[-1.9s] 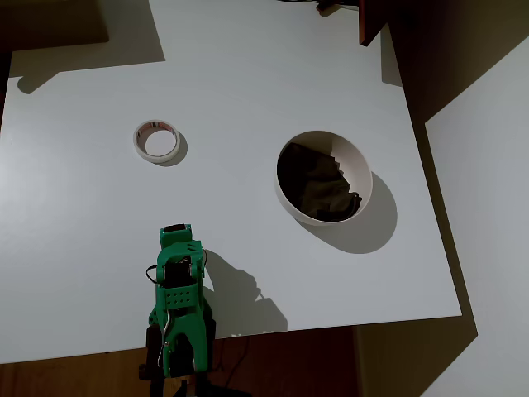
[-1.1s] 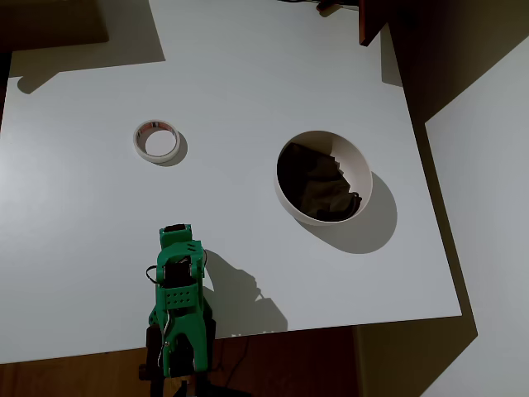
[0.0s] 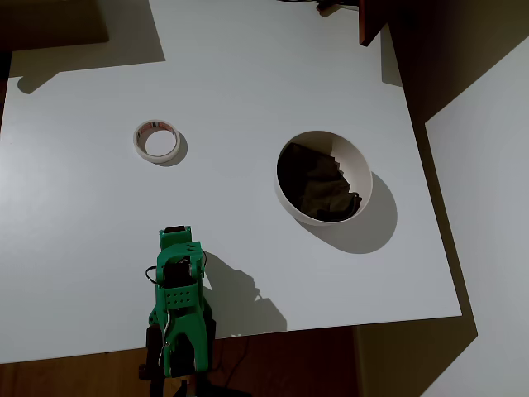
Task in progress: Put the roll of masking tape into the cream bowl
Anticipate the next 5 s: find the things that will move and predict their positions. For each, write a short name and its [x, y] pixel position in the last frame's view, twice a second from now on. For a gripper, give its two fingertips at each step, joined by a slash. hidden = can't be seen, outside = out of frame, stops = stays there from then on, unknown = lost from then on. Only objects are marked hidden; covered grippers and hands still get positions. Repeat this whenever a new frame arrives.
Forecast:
roll of masking tape: [156, 141] [156, 141] [156, 141] [156, 141] [156, 141] [156, 141] [156, 141] [158, 143] [161, 147] [161, 143] [163, 128]
gripper: [179, 233]/[179, 233] [179, 222]/[179, 221] [176, 185]/[176, 184] [178, 172]/[177, 140] [179, 170]/[180, 140] [177, 165]/[177, 136] [159, 170]/[157, 141] [163, 172]/[162, 147] [165, 169]/[165, 167] [163, 170]/[162, 167] [160, 155]/[160, 152]

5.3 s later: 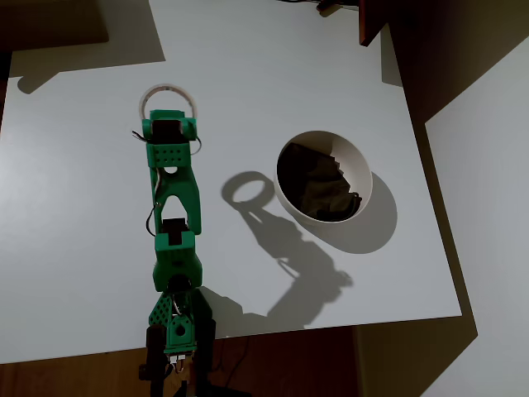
roll of masking tape: [168, 110] [232, 107] [300, 131] [353, 160] [344, 173] [332, 178] [326, 181] stops
gripper: [171, 139]/[171, 135] [227, 133]/[228, 129] [305, 157]/[307, 154] [339, 178]/[342, 175] [330, 191]/[333, 189] [324, 186]/[326, 183] [324, 186]/[339, 171] [324, 185]/[324, 185] [326, 169]/[326, 169] [282, 145]/[282, 145] [194, 147]/[194, 147]

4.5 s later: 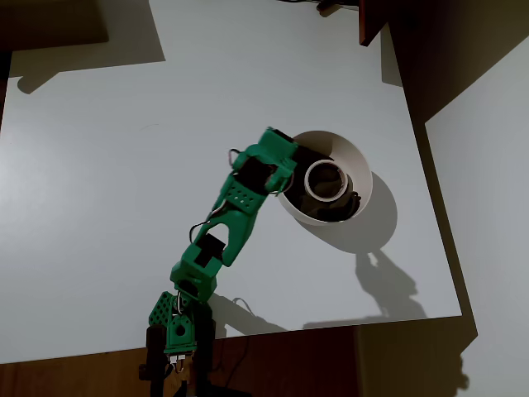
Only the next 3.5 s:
gripper: [282, 145]/[282, 145] [194, 147]/[194, 147] [177, 188]/[177, 188] [172, 209]/[172, 209] [176, 224]/[176, 224] [176, 236]/[176, 236] stops

